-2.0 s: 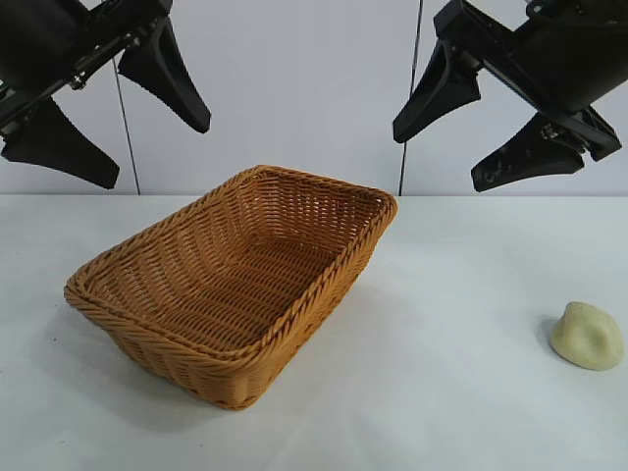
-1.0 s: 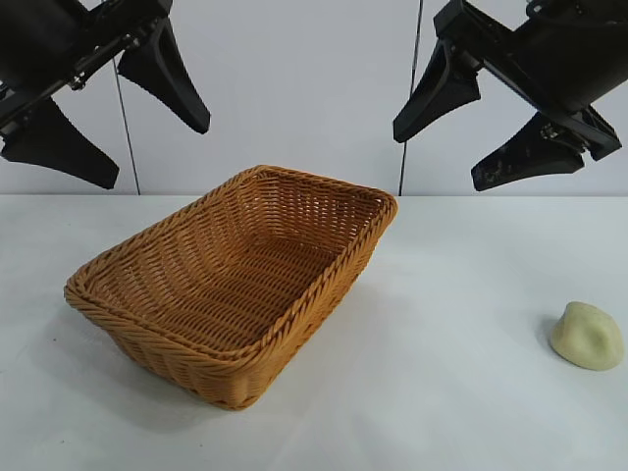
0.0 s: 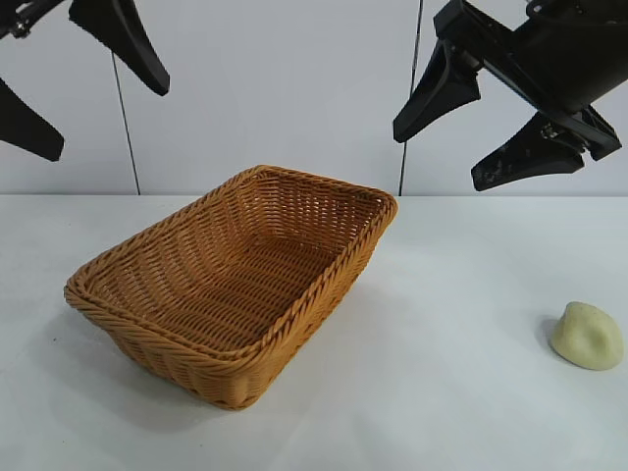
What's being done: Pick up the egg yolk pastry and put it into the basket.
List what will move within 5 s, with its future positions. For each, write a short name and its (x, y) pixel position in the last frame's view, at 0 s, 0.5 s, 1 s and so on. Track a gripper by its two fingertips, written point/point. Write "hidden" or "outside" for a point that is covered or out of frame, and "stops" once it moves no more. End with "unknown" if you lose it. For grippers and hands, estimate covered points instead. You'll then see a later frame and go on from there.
woven wicker basket: (234, 283) (234, 283) (234, 283) (234, 283) (237, 283) (250, 285) (271, 273) (284, 229) (299, 266) (302, 292) (303, 303)
left gripper: (165, 92)/(59, 157) (148, 184)/(34, 276) (158, 259)/(54, 359) (190, 320)/(107, 416) (186, 341)/(133, 410) (169, 351)/(152, 386) (152, 311)/(133, 331) (146, 243)/(112, 241) (163, 270)/(129, 262) (173, 299)/(137, 291) (203, 308)/(112, 323)

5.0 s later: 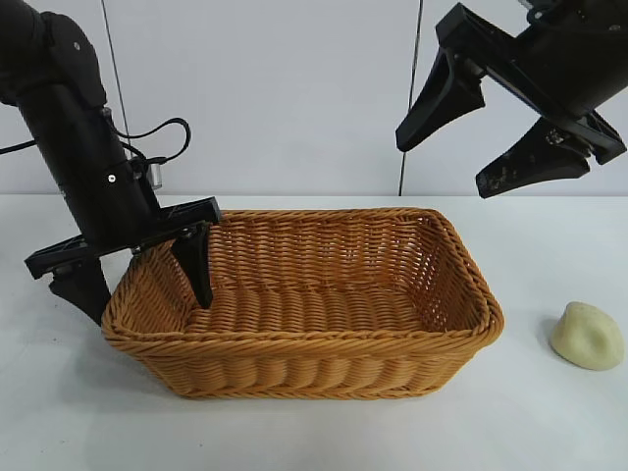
left gripper: (207, 307)/(108, 326) (175, 232)/(77, 252) (116, 185)/(9, 189) (35, 184)/(0, 188) outside outside outside outside outside outside outside
right gripper: (399, 148)/(479, 193) (399, 148)/(479, 193) (399, 148)/(479, 193) (399, 148)/(479, 193) (399, 148)/(479, 193) (399, 148)/(479, 193) (399, 148)/(479, 193) (414, 151)/(495, 190) (489, 176)/(566, 192) (564, 241)/(626, 243) (546, 327)/(626, 323)

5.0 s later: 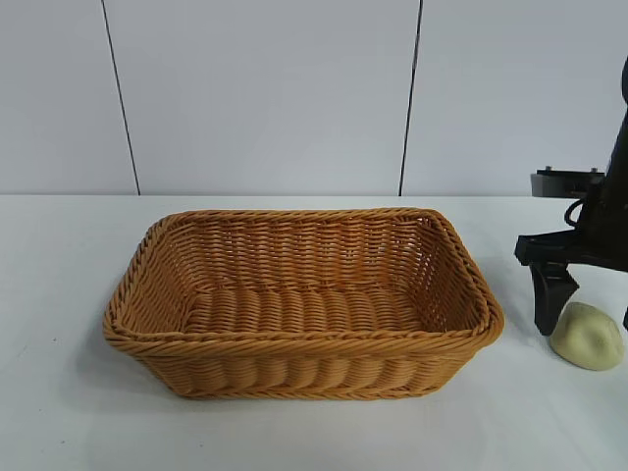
pale yellow egg yolk pastry: (587, 337) (595, 315) (621, 229) (542, 159) (398, 171) (304, 265) (302, 303) stops
right gripper: (545, 334)/(626, 330) (580, 330)/(620, 308) (612, 245)/(626, 226) (529, 176)/(555, 152) (382, 189)/(417, 163) (285, 278)/(324, 254) (280, 276)/(349, 258) (330, 189)/(404, 171) (475, 149)/(556, 140) outside outside

